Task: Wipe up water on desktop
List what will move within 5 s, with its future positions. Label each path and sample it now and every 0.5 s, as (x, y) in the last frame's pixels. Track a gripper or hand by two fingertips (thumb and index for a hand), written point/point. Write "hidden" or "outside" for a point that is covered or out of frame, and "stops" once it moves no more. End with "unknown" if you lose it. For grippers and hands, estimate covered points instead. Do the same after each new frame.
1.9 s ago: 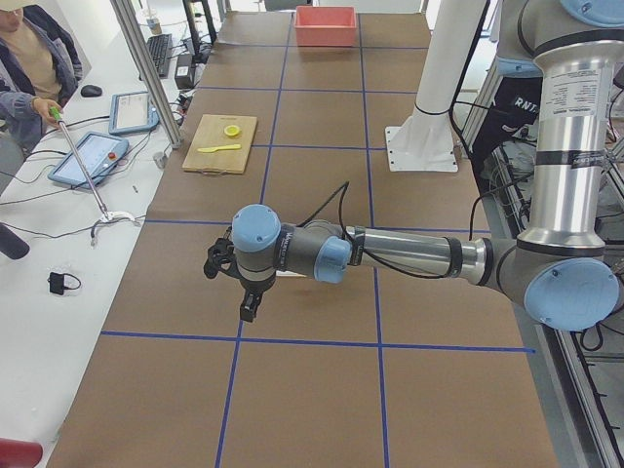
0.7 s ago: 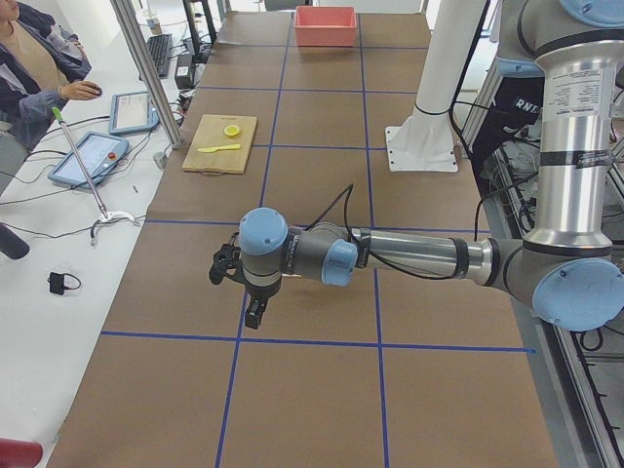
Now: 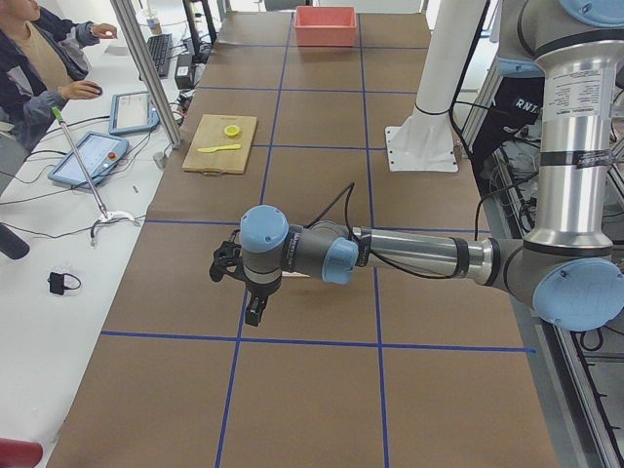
pink cloth: hidden hidden (293, 245) (293, 245) (293, 245) (293, 245) (293, 245) (293, 245) (293, 245) (293, 244) (291, 231)
human hand on the right: (110, 36)/(117, 34) (126, 36)/(135, 33) (142, 37)/(153, 33) (143, 37)/(153, 34) (143, 38)/(154, 35) (143, 38)/(154, 35) (143, 38)/(154, 35) (143, 38)/(154, 35) (143, 38)/(154, 35) (143, 38)/(154, 35) (133, 35)/(142, 32)
robot's left gripper: (256, 319)/(269, 287) (256, 314)/(269, 282) (257, 294)/(268, 262) (260, 263)/(265, 232) (263, 244)/(266, 216) (274, 243)/(275, 218) (278, 245)/(279, 221) (279, 247)/(281, 225) (279, 247)/(281, 226) (280, 243)/(281, 233) (277, 220)/(277, 218)

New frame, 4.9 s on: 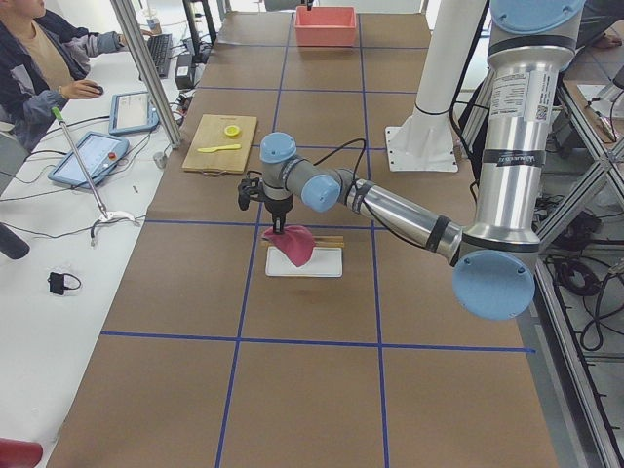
pink cloth: (292, 244) (290, 199) (289, 154) (289, 117) (293, 106) (297, 95) (303, 90) (309, 85) (313, 82) (312, 82) (310, 87)
human hand on the right: (143, 38)/(154, 35) (106, 27)/(112, 23) (70, 17)/(70, 11) (46, 11)/(43, 4) (67, 19)/(68, 13) (89, 27)/(94, 21) (108, 30)/(114, 25) (127, 34)/(135, 29) (141, 36)/(151, 32) stops
robot's left gripper: (279, 231)/(279, 230) (265, 171)/(265, 170) (276, 132)/(276, 131) (281, 105)/(281, 104) (285, 87)/(285, 86) (289, 84)/(289, 83) (295, 80)/(295, 79) (306, 72)/(306, 71) stops
robot's right gripper: (319, 19)/(313, 13) (318, 19)/(313, 13) (316, 18)/(310, 12) (311, 27)/(307, 22) (309, 47)/(305, 42) (317, 68)/(307, 61) (323, 77)/(310, 69) (327, 83)/(313, 74) (330, 86)/(316, 78) (327, 87)/(320, 83) (324, 85)/(323, 85)

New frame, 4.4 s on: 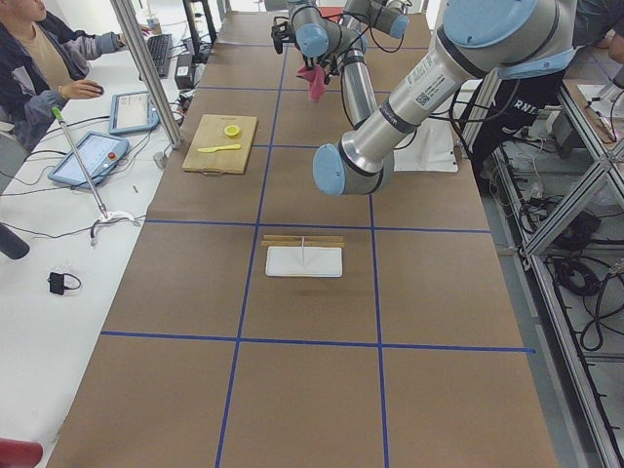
pink cloth: (312, 82) (310, 87) (309, 91) (307, 96) (305, 103) (303, 103) (304, 86) (306, 90) (309, 105) (312, 98) (315, 90)
human hand on the left: (95, 82)/(103, 89) (94, 82)/(103, 89) (94, 83)/(103, 89) (94, 83)/(102, 90) (115, 73)/(124, 80) (132, 65)/(140, 72) (132, 64)/(140, 71) (118, 71)/(126, 77) (95, 82)/(104, 89) stops
robot's left gripper: (310, 70)/(310, 69) (310, 72)/(309, 68) (297, 74)/(294, 58) (288, 83)/(284, 59) (293, 94)/(287, 71) stops
robot's right gripper: (328, 87)/(319, 82) (324, 86)/(323, 85) (324, 86)/(323, 85) (321, 100)/(321, 99) (318, 114)/(317, 113) (317, 103)/(317, 102) (318, 81)/(317, 80) (321, 88)/(321, 87) (334, 116)/(333, 115) (343, 123)/(343, 122) (337, 97)/(337, 96)

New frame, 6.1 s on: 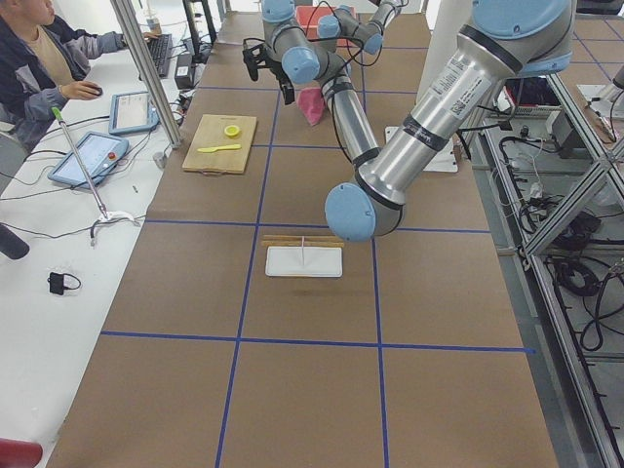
pink cloth: (311, 104) (313, 108) (313, 104) (310, 77) (307, 49) (312, 32) (318, 19) (325, 7) (333, 23) stops
robot's left gripper: (286, 107)/(279, 83) (259, 153)/(258, 128) (241, 209)/(250, 183) (234, 239)/(247, 211) (236, 279)/(252, 250) (253, 304)/(267, 274) (254, 305)/(267, 274) (252, 302)/(266, 271) (252, 304)/(266, 274) (253, 311)/(266, 280) (251, 316)/(260, 283)
robot's right gripper: (329, 104)/(329, 103) (331, 121)/(331, 119) (330, 105)/(329, 104) (329, 78)/(328, 77) (326, 43)/(325, 41) (336, 14)/(336, 13) (346, 5)/(346, 4) (347, 3)/(347, 1) (341, 4)/outside (329, 8)/outside (324, 11)/(324, 2)

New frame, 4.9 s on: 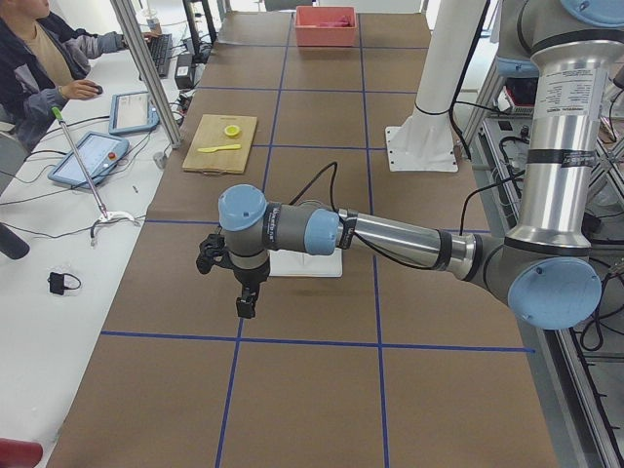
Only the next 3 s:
human hand on the right: (146, 39)/(159, 36) (105, 26)/(111, 21) (49, 11)/(46, 5) (39, 7)/(34, 1) (42, 6)/(36, 1) stops
robot's left gripper: (251, 314)/(261, 282) (251, 317)/(259, 284) (254, 308)/(263, 276) (255, 310)/(264, 277) (260, 317)/(267, 283) stops

